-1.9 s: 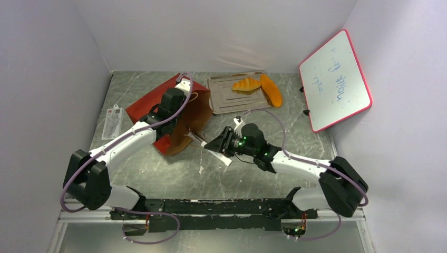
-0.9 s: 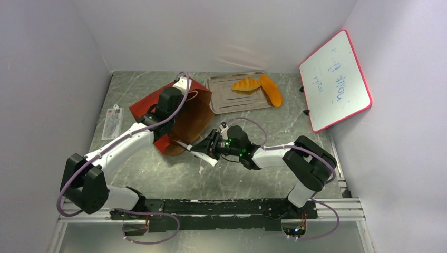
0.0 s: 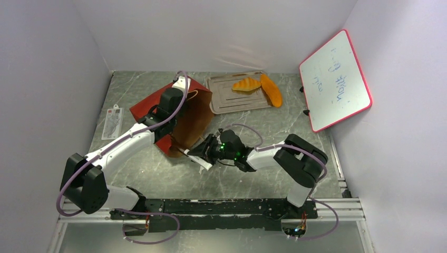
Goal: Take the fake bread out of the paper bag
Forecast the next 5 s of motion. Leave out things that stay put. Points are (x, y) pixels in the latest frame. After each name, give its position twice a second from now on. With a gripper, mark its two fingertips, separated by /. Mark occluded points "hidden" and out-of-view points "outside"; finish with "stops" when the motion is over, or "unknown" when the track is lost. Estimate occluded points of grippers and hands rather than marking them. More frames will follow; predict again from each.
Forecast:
red paper bag: (173, 115) (173, 115) (174, 115) (168, 108) (166, 107) (165, 106) (166, 106) (166, 107) (167, 109) stops
white-handled metal tongs: (191, 154) (185, 151) (182, 150) (195, 149) (220, 131) (245, 116) (251, 110) (253, 105) (253, 107) (257, 109) (260, 111)
speckled bread slice: hidden hidden hidden (179, 129) (206, 103) (241, 88) (250, 88) (252, 86) (253, 88) stops
robot's left gripper: (177, 102)/(177, 102) (177, 102)/(177, 102) (176, 102)/(176, 102) (170, 98)/(170, 98) stops
robot's right gripper: (188, 154)/(191, 159) (182, 149)/(185, 155) (181, 150)/(181, 151) (195, 150)/(196, 151) (220, 131)/(222, 133) (245, 117)/(246, 118) (250, 112)/(251, 114) (252, 106)/(252, 109) (252, 107)/(253, 113) (255, 108)/(256, 115) (258, 114)/(260, 120)

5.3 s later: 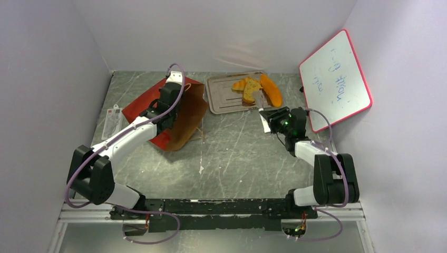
white-handled metal tongs: (263, 113) (252, 112) (222, 131) (204, 141) (194, 138) (190, 137) (189, 136) (185, 135) (182, 133) (183, 133) (199, 132)
robot's left gripper: (170, 99)/(171, 99) (171, 101)/(171, 101) (173, 102)/(173, 102) (172, 101)/(172, 101) (173, 100)/(173, 101) (175, 101)/(175, 102) (177, 104)/(178, 104) (178, 105)/(179, 106) (177, 106)/(178, 106) (175, 104)/(176, 104) (170, 100)/(171, 100)
robot's right gripper: (261, 112)/(262, 118) (256, 109)/(258, 114) (217, 133)/(221, 136) (202, 143)/(207, 146) (189, 134)/(193, 138) (188, 136)/(192, 141) (188, 136)/(191, 141) (184, 133)/(188, 139) (180, 131)/(183, 135) (184, 133)/(185, 134) (198, 133)/(200, 135)

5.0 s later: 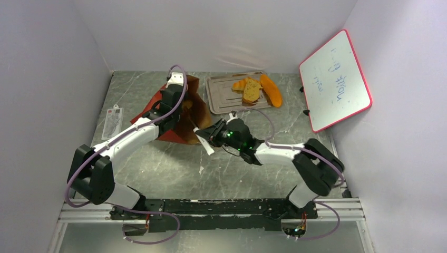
red paper bag: (175, 114) (180, 116) (177, 117) (173, 118) (172, 120) (172, 122) (171, 120) (166, 113) (160, 110) stops
white-handled metal tongs: (198, 132) (205, 129) (202, 124) (197, 121) (200, 120) (205, 119) (215, 122) (218, 124) (226, 120) (231, 108) (229, 95)
oval yellow bread slice: (184, 108) (189, 104) hidden hidden hidden hidden hidden (198, 102) (206, 94) (216, 84) (221, 76)
robot's left gripper: (171, 100)/(171, 100) (170, 102)/(170, 102) (175, 108)/(175, 108) (178, 117)/(179, 117) (180, 122)/(180, 122) (179, 124)/(179, 124) (172, 116)/(173, 116) (171, 105)/(171, 105) (161, 101)/(161, 101) stops
robot's right gripper: (197, 133)/(199, 135) (210, 131)/(211, 133) (196, 116)/(198, 118) (192, 116)/(194, 118) (196, 117)/(198, 118) (204, 116)/(205, 117) (215, 121)/(217, 123) (217, 125)/(218, 127) (228, 120)/(230, 122) (231, 109)/(232, 111) (229, 94)/(230, 97)

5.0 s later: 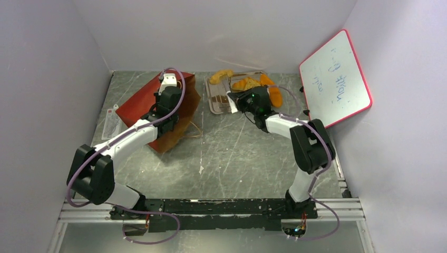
white-handled metal tongs: (229, 95) (229, 95) (229, 97) (229, 98) (229, 99) (230, 100) (227, 104) (209, 116) (202, 130) (199, 139) (192, 138)
robot's right gripper: (229, 95)/(230, 98) (227, 93)/(228, 95) (229, 98)/(229, 101) (228, 98)/(230, 103) (229, 99)/(230, 104) (230, 103)/(232, 108) (233, 102)/(235, 107) (206, 118)/(210, 122) (197, 131)/(201, 134) (200, 138)/(204, 141) (179, 128)/(183, 132)

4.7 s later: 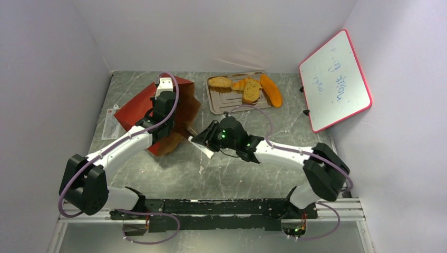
white-handled metal tongs: (196, 142) (189, 136) (183, 130) (177, 124) (178, 120) (179, 118) (181, 118) (181, 119) stops
robot's left gripper: (161, 104)/(161, 104) (161, 104)/(162, 104) (163, 106)/(163, 106) (164, 107)/(164, 107) (165, 107)/(166, 107) (167, 108)/(167, 108) stops
robot's right gripper: (193, 140)/(196, 143) (174, 124)/(177, 129) (174, 124)/(178, 129) (178, 121)/(181, 127) (179, 116)/(181, 123) (178, 114)/(181, 120) (181, 114)/(184, 120) (180, 115)/(183, 120) (178, 115)/(182, 120) (181, 118)/(185, 123) (184, 118)/(188, 123)

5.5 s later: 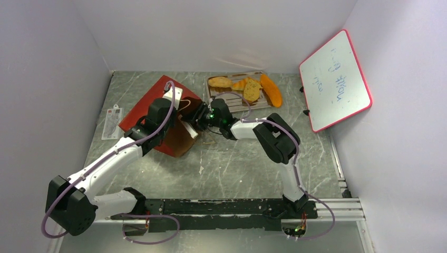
white-handled metal tongs: (183, 122) (184, 124) (185, 126) (183, 130) (182, 135) (179, 131) (176, 128) (175, 129) (179, 130) (185, 127) (184, 129)
robot's right gripper: (182, 119)/(186, 124) (183, 121)/(183, 122) (185, 122)/(186, 123) (181, 127)/(184, 131) (183, 135)/(185, 140) (179, 130)/(181, 136) (176, 125)/(178, 131) (173, 125)/(175, 130) (178, 129)/(180, 133) (185, 125)/(187, 129) (183, 128)/(185, 132)

